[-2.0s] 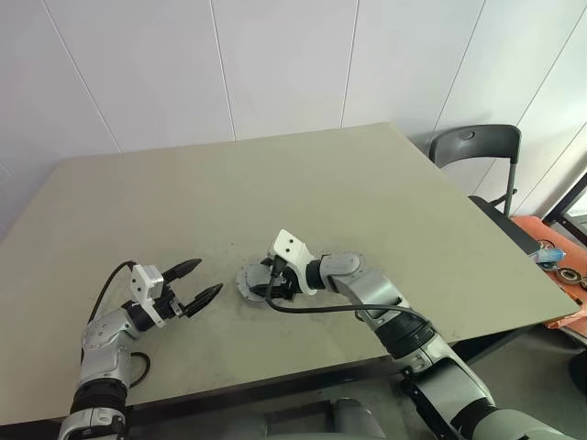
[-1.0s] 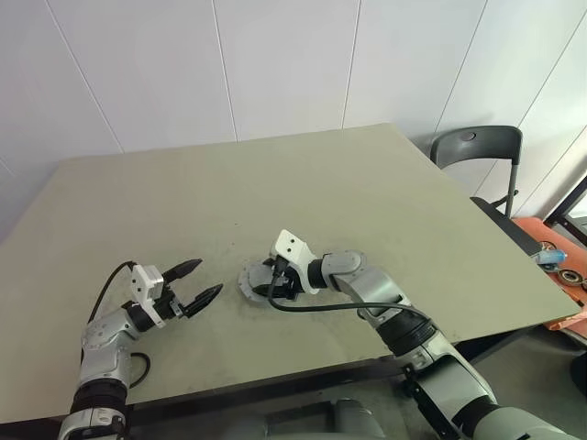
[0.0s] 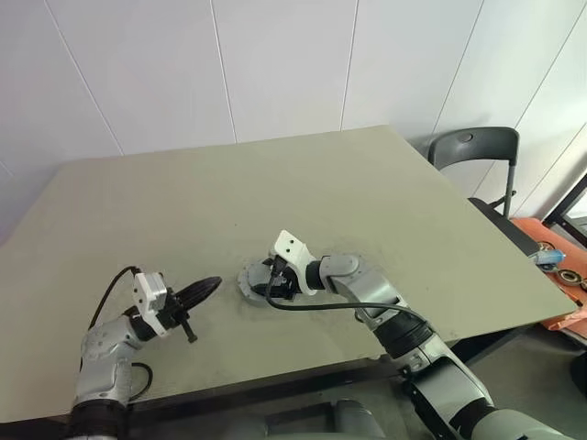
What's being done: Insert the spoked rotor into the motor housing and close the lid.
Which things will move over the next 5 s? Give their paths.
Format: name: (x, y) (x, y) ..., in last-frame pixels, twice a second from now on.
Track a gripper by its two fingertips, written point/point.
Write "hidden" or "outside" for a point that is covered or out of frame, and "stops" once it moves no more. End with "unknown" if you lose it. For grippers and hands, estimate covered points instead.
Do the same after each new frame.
left gripper: (220, 278)/(222, 280) (272, 239)/(275, 243) (267, 249)/(269, 253) (266, 268)/(267, 270) (265, 265)/(267, 268) (260, 267)/(262, 270) (260, 273)/(262, 276) (259, 269)/(260, 272) (260, 272)/(260, 275) (260, 274)/(260, 277) (265, 271)/(266, 274)

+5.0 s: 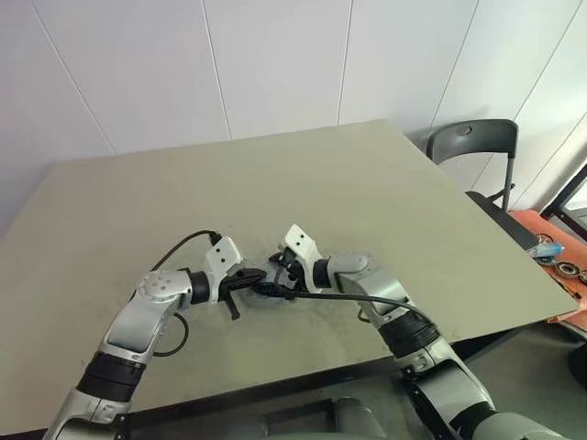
grey round motor housing: (262, 284) (264, 285) (263, 286) (259, 287) (251, 287) (242, 285) (248, 272) (264, 245) (269, 227) (265, 222) (265, 222)
grey round lid: (262, 279) (264, 280) (263, 281) (259, 282) (251, 283) (242, 280) (249, 267) (264, 240) (269, 221) (264, 216) (265, 216)
left gripper: (265, 271)/(266, 274) (266, 270)/(267, 273) (267, 272)/(268, 275) (265, 278)/(266, 280) (257, 272)/(258, 275) (258, 255)/(259, 258) (253, 241)/(255, 244) (243, 227)/(252, 230) (242, 213)/(256, 218) (259, 215)/(262, 224) (254, 203)/(253, 214)
right gripper: (250, 287)/(269, 259) (263, 291)/(279, 265) (274, 296)/(289, 282) (267, 286)/(272, 283) (260, 285)/(265, 282) (259, 282)/(265, 280) (265, 269)/(270, 271) (280, 245)/(284, 250) (285, 229)/(289, 235) (281, 224)/(285, 232) (281, 225)/(284, 233)

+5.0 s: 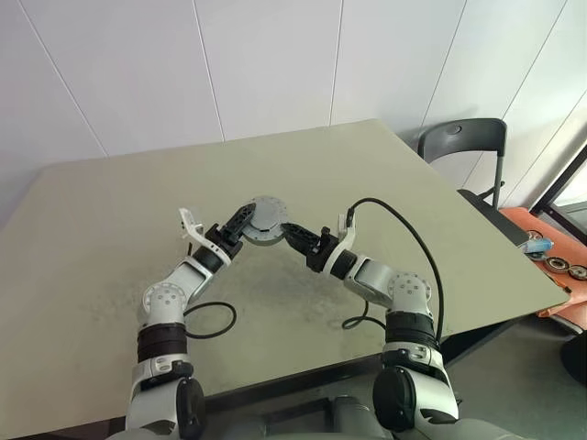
grey round motor housing: (265, 222) (262, 227) (262, 233) (268, 238) (274, 244) (279, 249) (279, 249) (281, 240) (234, 241) (188, 241) (149, 244)
grey round lid: (265, 216) (262, 222) (262, 227) (268, 234) (274, 241) (279, 247) (279, 248) (282, 236) (234, 236) (187, 236) (148, 237)
left gripper: (254, 203)/(253, 214) (250, 212)/(249, 220) (247, 226)/(247, 235) (253, 228)/(253, 236) (260, 230)/(260, 237) (266, 231)/(265, 238) (266, 231)/(265, 238) (264, 223)/(263, 232) (216, 227)/(218, 235) (169, 231)/(173, 238) (129, 236)/(136, 243)
right gripper: (281, 225)/(284, 233) (279, 229)/(283, 236) (283, 225)/(286, 233) (278, 226)/(282, 235) (271, 230)/(276, 238) (265, 233)/(271, 241) (265, 233)/(271, 241) (264, 226)/(269, 236) (262, 225)/(266, 238) (259, 224)/(264, 240) (257, 224)/(262, 241)

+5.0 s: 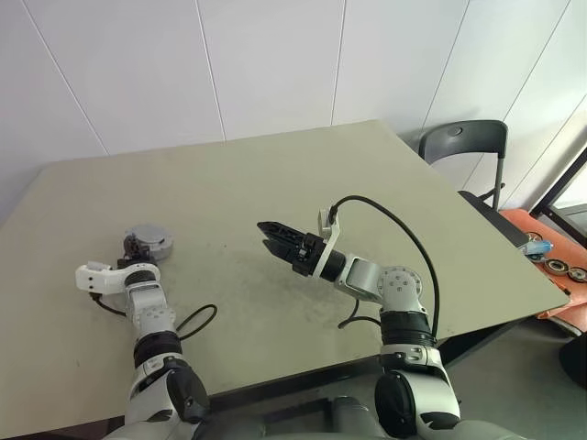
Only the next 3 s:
left gripper: (129, 236)/(136, 243) (126, 234)/(134, 242) (125, 239)/(134, 247) (136, 241)/(153, 248) (173, 228)/(200, 236) (201, 241)/(230, 260) (226, 285)/(253, 316)
right gripper: (257, 224)/(262, 241) (250, 239)/(261, 245) (243, 259)/(262, 251) (249, 261)/(269, 249) (265, 258)/(286, 243) (280, 259)/(301, 240) (290, 264)/(310, 239)

